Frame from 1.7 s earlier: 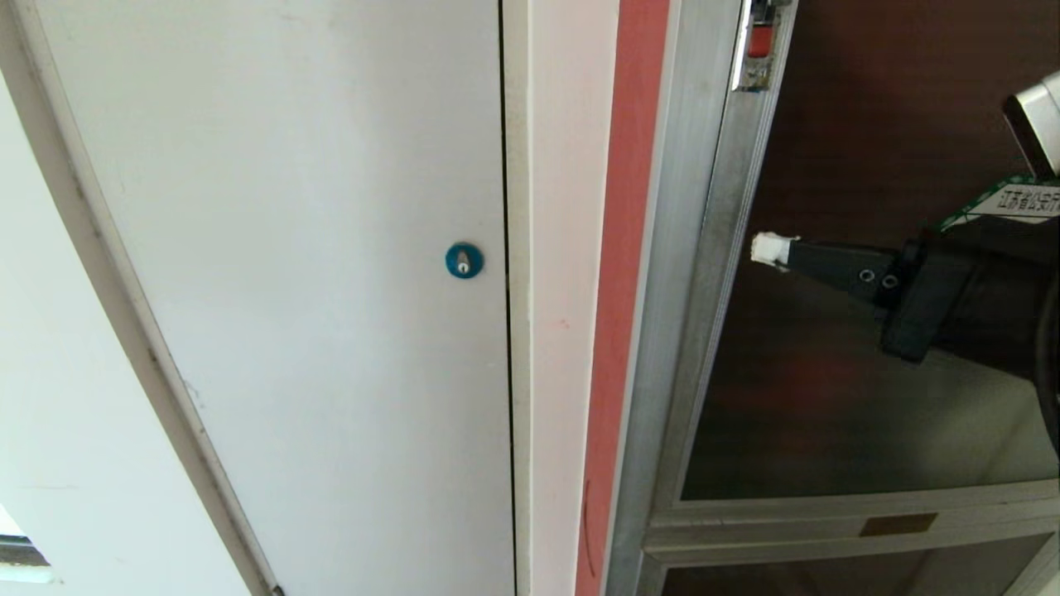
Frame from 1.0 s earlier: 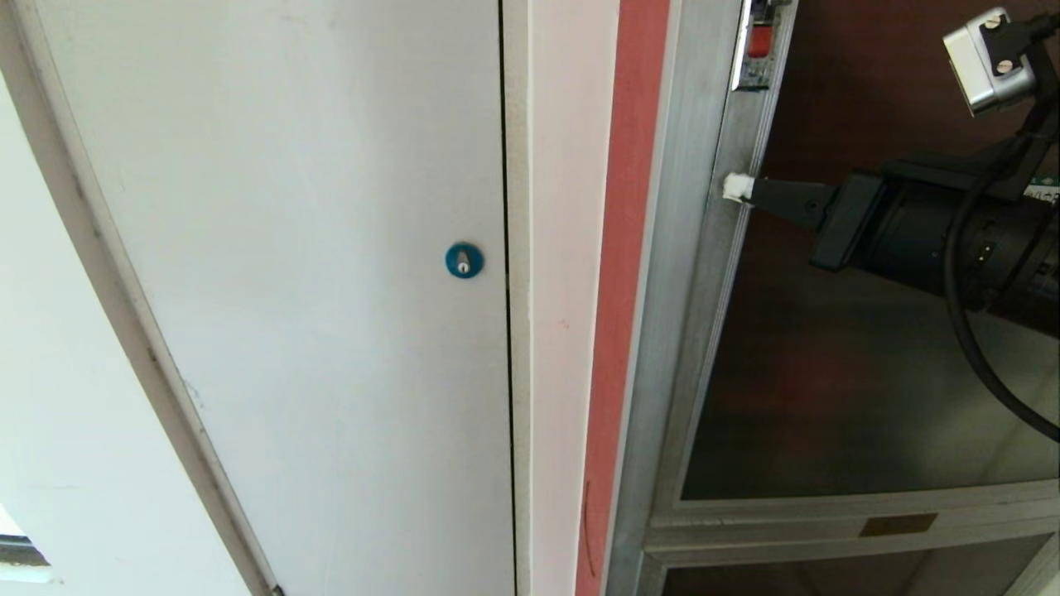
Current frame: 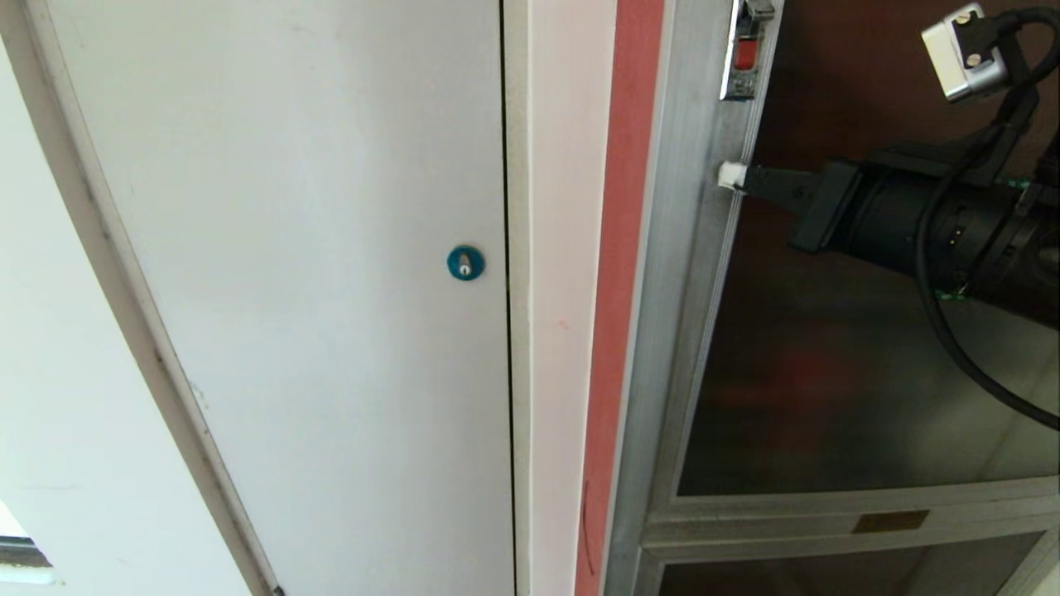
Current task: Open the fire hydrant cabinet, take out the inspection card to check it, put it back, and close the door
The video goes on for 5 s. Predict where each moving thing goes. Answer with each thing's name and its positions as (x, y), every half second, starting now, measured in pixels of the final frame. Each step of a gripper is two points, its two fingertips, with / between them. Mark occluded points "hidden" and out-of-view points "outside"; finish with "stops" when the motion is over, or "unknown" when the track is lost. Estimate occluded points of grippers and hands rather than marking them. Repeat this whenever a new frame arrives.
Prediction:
robot's right gripper: (763, 182)/(764, 182) (835, 122)/(835, 122) outside outside outside outside outside outside (794, 25)/(795, 25) (801, 14)/(802, 15) (801, 24)/(802, 25)

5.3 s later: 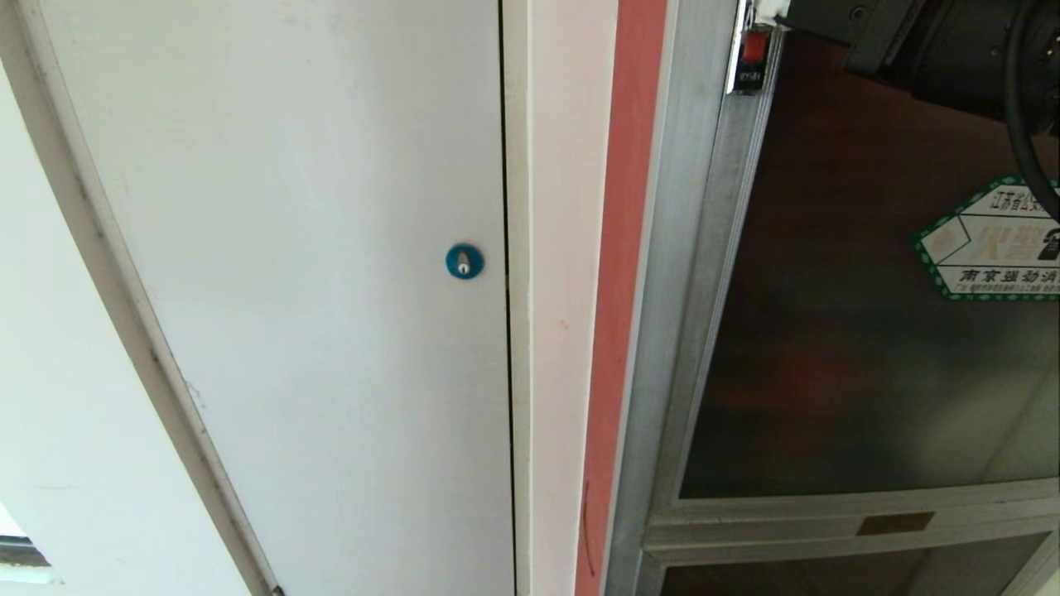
robot's right gripper: (793, 34)/(794, 34) (776, 53)/(778, 53) (782, 59)/(783, 60) (820, 9)/(821, 10) outside outside outside stops

